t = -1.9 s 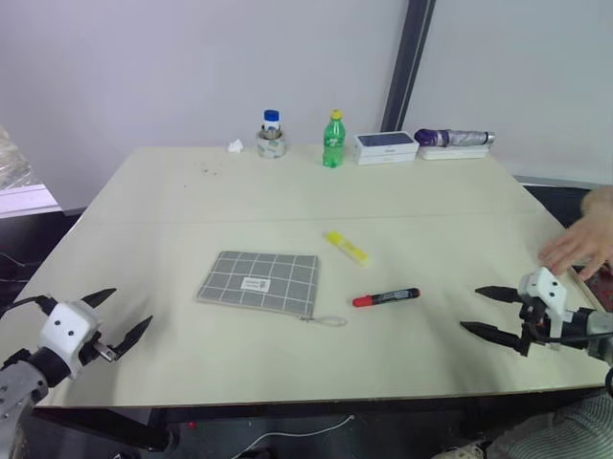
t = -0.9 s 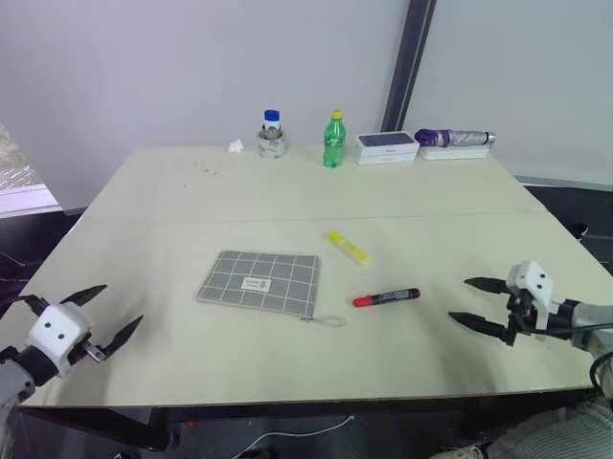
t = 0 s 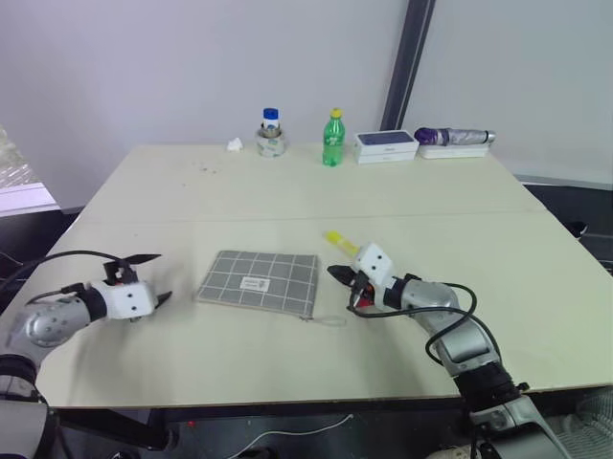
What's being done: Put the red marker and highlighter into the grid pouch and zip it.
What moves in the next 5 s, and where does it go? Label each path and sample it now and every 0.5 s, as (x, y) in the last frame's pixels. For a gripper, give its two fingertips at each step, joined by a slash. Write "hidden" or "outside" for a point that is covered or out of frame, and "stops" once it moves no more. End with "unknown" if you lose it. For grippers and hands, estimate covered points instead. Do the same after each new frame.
gray grid zipper pouch: (261, 283) (263, 282) (264, 281) (265, 281) (263, 278) (262, 275) (265, 266) (268, 260) (271, 256) (277, 262) (287, 259)
left gripper: (162, 254)/(172, 292) (202, 251)/(208, 289) (211, 264)/(213, 289) (221, 276)/(219, 290) (225, 284)/(220, 291) (217, 284)/(215, 292) (219, 277)/(217, 287) (222, 272)/(221, 282) (228, 270)/(227, 280) (237, 275)/(237, 284) (246, 273)/(248, 282)
right gripper: (328, 268)/(327, 270) (328, 272)/(327, 273) (324, 273)/(324, 275) (321, 274)/(320, 277) (321, 273)/(317, 278) (328, 270)/(312, 299) (320, 270)/(306, 296) (318, 272)/(310, 283) (311, 275)/(307, 279) (294, 282)/(291, 286) (275, 285)/(272, 289)

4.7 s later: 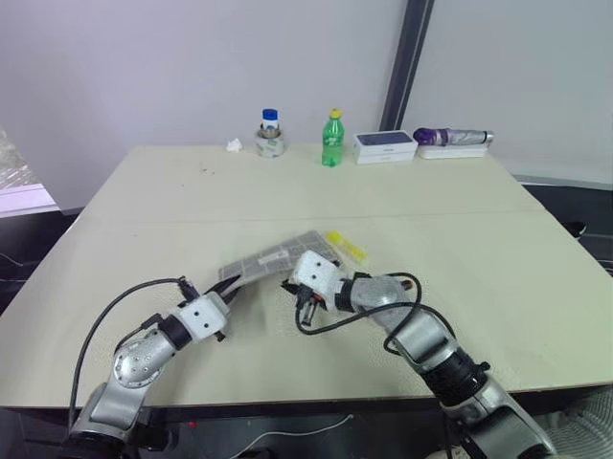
gray grid zipper pouch: (282, 259) (290, 258) (299, 257) (293, 255) (281, 254) (261, 262) (261, 261) (268, 256) (273, 256) (279, 255) (281, 258)
yellow highlighter: (347, 247) hidden hidden (347, 247) (347, 247) (347, 247) (347, 247) (346, 249) (345, 260) (343, 272) (339, 277)
left gripper: (241, 274)/(242, 284) (250, 271)/(251, 281) (258, 268)/(260, 278) (252, 266)/(254, 276) (240, 267)/(241, 278) (222, 278)/(224, 287) (222, 277)/(225, 287) (229, 273)/(231, 283) (235, 275)/(237, 285) (241, 277)/(242, 287) (243, 275)/(244, 285)
right gripper: (284, 281)/(281, 285) (269, 287)/(266, 292) (254, 292)/(252, 300) (284, 283)/(276, 309) (334, 271)/(323, 302) (375, 249)/(352, 268) (354, 244)/(334, 259) (359, 250)/(346, 261) (357, 260)/(347, 272) (355, 269)/(348, 284) (352, 274)/(346, 289)

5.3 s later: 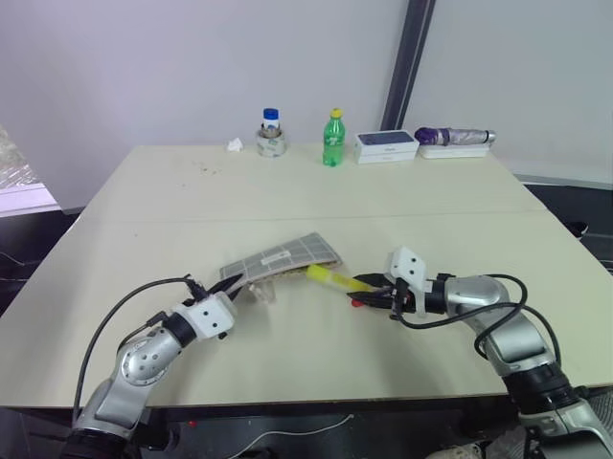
gray grid zipper pouch: (282, 261) (287, 268) (290, 273) (291, 275) (292, 277) (291, 274) (291, 275) (295, 266) (299, 269) (300, 269) (305, 274)
yellow highlighter: (339, 281) (320, 287) (299, 280) (302, 282) hidden hidden hidden hidden hidden hidden hidden
red-capped black marker: (382, 294) (382, 294) (382, 294) (382, 294) (382, 294) (382, 294) (382, 294) (373, 285) (359, 291) (343, 287) (315, 282)
left gripper: (243, 273)/(244, 283) (264, 276)/(262, 286) (258, 278)/(258, 287) (254, 277)/(255, 286) (252, 275)/(253, 285) (252, 274)/(253, 284) (252, 278)/(253, 287) (256, 277)/(257, 285) (261, 276)/(261, 285) (267, 278)/(267, 287) (278, 280)/(277, 289)
right gripper: (351, 277)/(346, 294) (335, 280)/(329, 297) (305, 273)/(305, 289) (332, 266)/(329, 300) (364, 255)/(356, 301) (396, 260)/(388, 300) (383, 281)/(384, 304) (378, 279)/(376, 295) (366, 288)/(363, 300) (334, 279)/(332, 286) (304, 275)/(302, 285)

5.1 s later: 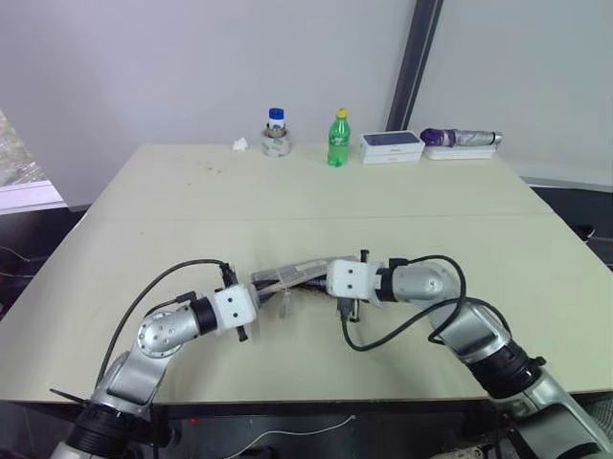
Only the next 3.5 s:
gray grid zipper pouch: (306, 275) (308, 269) (314, 277) (325, 275) (328, 274) (310, 275) (312, 286) (312, 288)
red-capped black marker: (308, 282) (310, 270) hidden hidden hidden hidden hidden hidden
left gripper: (280, 280)/(279, 289) (276, 279)/(277, 288) (276, 275)/(276, 284) (289, 271)/(287, 280) (292, 267)/(291, 276) (272, 274)/(270, 284) (257, 287)/(270, 322) (183, 284)/(213, 311)
right gripper: (299, 275)/(297, 286) (320, 260)/(319, 308) (320, 264)/(307, 305) (296, 290)/(274, 317) (282, 294)/(278, 299) (367, 304)/(363, 308) (380, 283)/(368, 307) (427, 277)/(412, 306)

